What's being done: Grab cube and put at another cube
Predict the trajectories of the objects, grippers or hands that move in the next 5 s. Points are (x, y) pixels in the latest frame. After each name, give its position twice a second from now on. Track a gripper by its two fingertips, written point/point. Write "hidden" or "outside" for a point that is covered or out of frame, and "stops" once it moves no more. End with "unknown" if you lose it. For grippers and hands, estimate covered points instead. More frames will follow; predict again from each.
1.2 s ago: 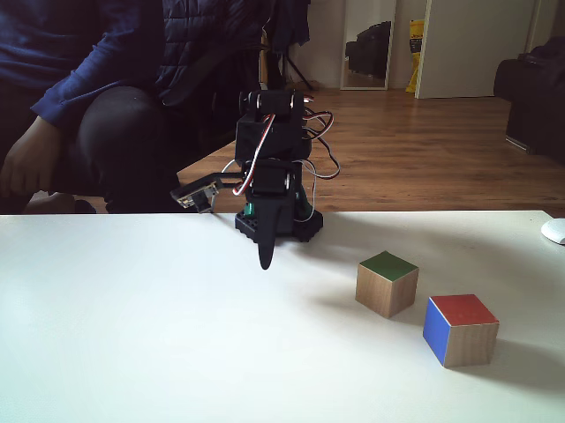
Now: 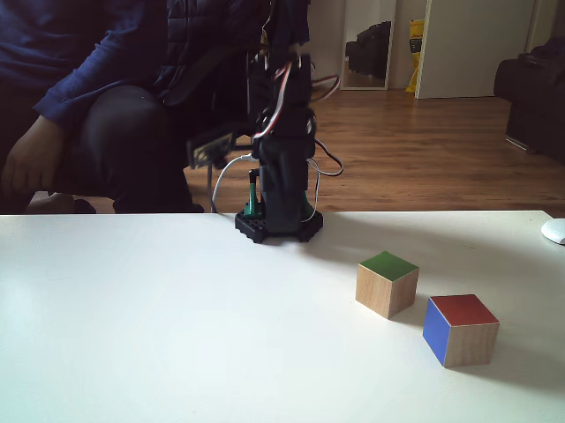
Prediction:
green-topped wooden cube: (387, 284) (387, 284) (387, 284) (387, 284) (386, 284) (385, 284) (385, 279) (409, 260) (444, 243) (461, 262) (463, 273)
gripper: (290, 226)/(293, 220) (320, 214)/(345, 205) (357, 247)/(393, 259) (358, 256)/(399, 275) (365, 258)/(407, 281) (361, 273)/(402, 299) (371, 283)/(400, 301) (389, 261)/(420, 276) (431, 238)/(465, 252) (442, 263)/(477, 281) (446, 271)/(480, 291)

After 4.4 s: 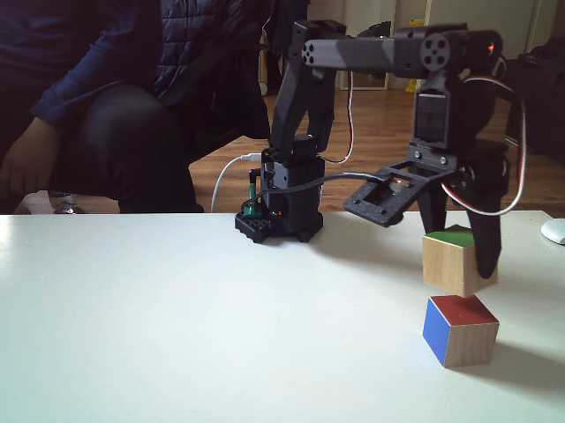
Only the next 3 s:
green-topped wooden cube: (461, 260) (463, 270) (464, 280) (464, 286) stops
gripper: (441, 258)/(476, 275) (445, 272)/(480, 292) (445, 274)/(480, 297) (443, 271)/(492, 306) (434, 167)/(489, 171) (320, 174)/(329, 136) (295, 271)/(296, 271)

